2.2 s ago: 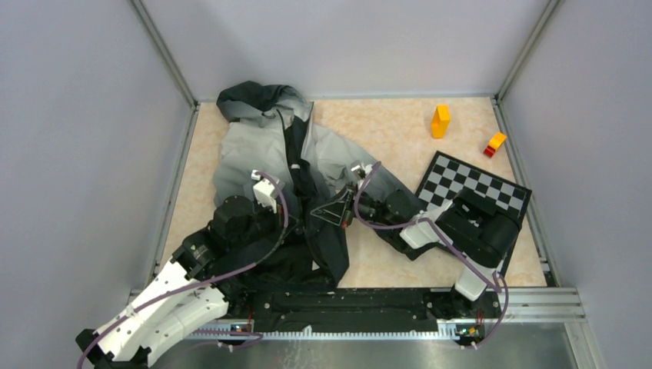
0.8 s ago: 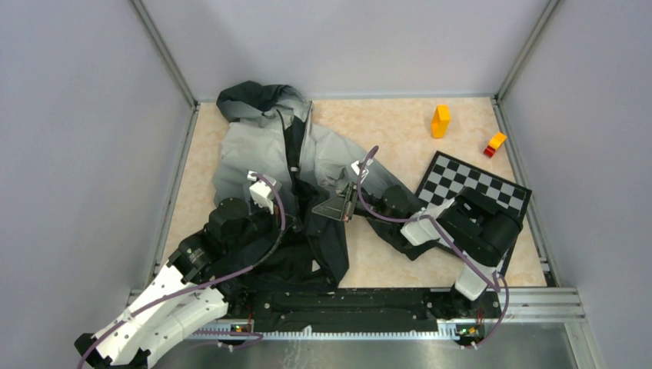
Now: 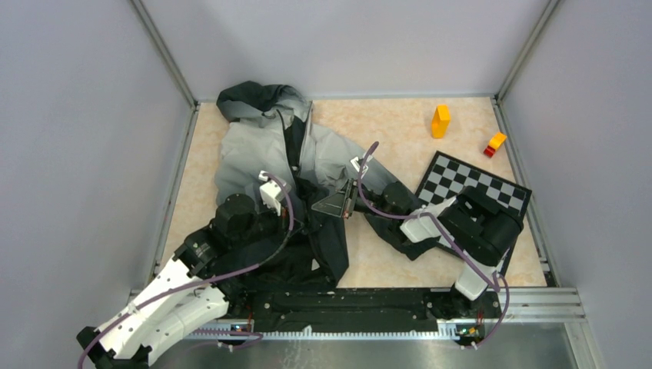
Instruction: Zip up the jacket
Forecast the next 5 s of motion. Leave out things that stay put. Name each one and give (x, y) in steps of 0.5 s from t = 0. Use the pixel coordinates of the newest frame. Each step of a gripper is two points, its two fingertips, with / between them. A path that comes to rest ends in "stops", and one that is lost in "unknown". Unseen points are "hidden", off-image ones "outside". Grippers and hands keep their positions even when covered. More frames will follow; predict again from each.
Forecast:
robot's left gripper: (303, 224)/(303, 224) (301, 221)/(301, 221) (307, 227)/(307, 227) (283, 227)/(294, 224) (291, 238)/(299, 228) (301, 235)/(305, 226) (300, 231)/(302, 227) (301, 229)/(301, 229) (304, 233)/(304, 233) (298, 235)/(298, 235) (294, 240)/(294, 240)

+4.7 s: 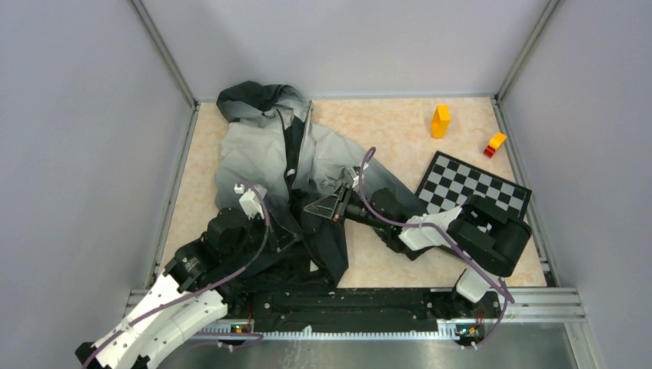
robot's left gripper: (297, 236)/(297, 236) (293, 241)/(293, 241) (291, 244)/(291, 244) stops
robot's right gripper: (304, 208)/(306, 209) (315, 217)/(326, 212) (320, 250)/(325, 222) (298, 265)/(300, 242) (292, 254)/(297, 236) (293, 253)/(297, 238) (294, 250)/(297, 236) (296, 249)/(301, 235) (298, 244)/(300, 238) (296, 243)/(297, 239) (293, 242)/(293, 241)

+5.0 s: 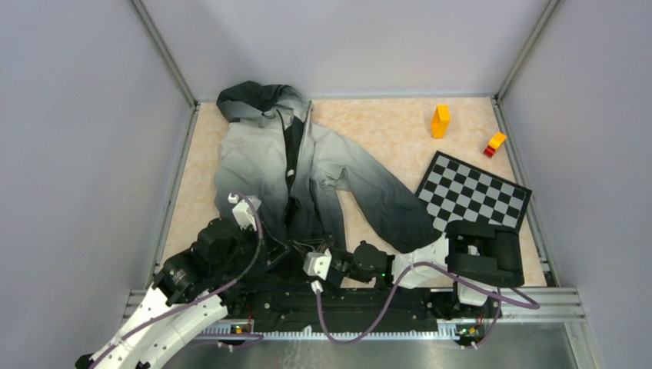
robot's left gripper: (288, 248)/(288, 248) (286, 257)/(286, 257) (277, 237)/(287, 236) (275, 232)/(285, 225) (283, 231)/(288, 227) (286, 236)/(286, 236) (284, 246)/(284, 246) (285, 249)/(285, 249) (282, 253)/(282, 253) (271, 256)/(271, 256) (268, 262)/(268, 262)
robot's right gripper: (292, 241)/(292, 240) (295, 218)/(295, 217) (293, 224)/(293, 223) (293, 227)/(293, 226) (293, 227)/(293, 226) (290, 235)/(290, 234) (287, 238)/(288, 237) (293, 223)/(294, 222) (285, 209)/(285, 208) (275, 204)/(275, 203) (281, 208)/(281, 208)

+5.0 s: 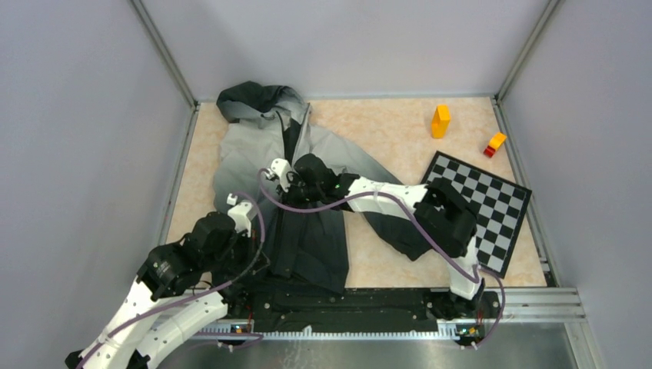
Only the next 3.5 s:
robot's left gripper: (268, 262)/(268, 262) (271, 266)/(271, 266) (273, 271)/(273, 271) (277, 284)/(277, 284) (278, 283)/(278, 283) (277, 263)/(297, 269) (279, 209)/(301, 219) (247, 147)/(274, 161)
robot's right gripper: (282, 207)/(282, 206) (284, 161)/(284, 160) (290, 121)/(290, 120) (299, 95)/(300, 95) (300, 82)/(301, 81) (306, 99)/(326, 87) (338, 112)/(368, 104) (430, 120)/(461, 113)

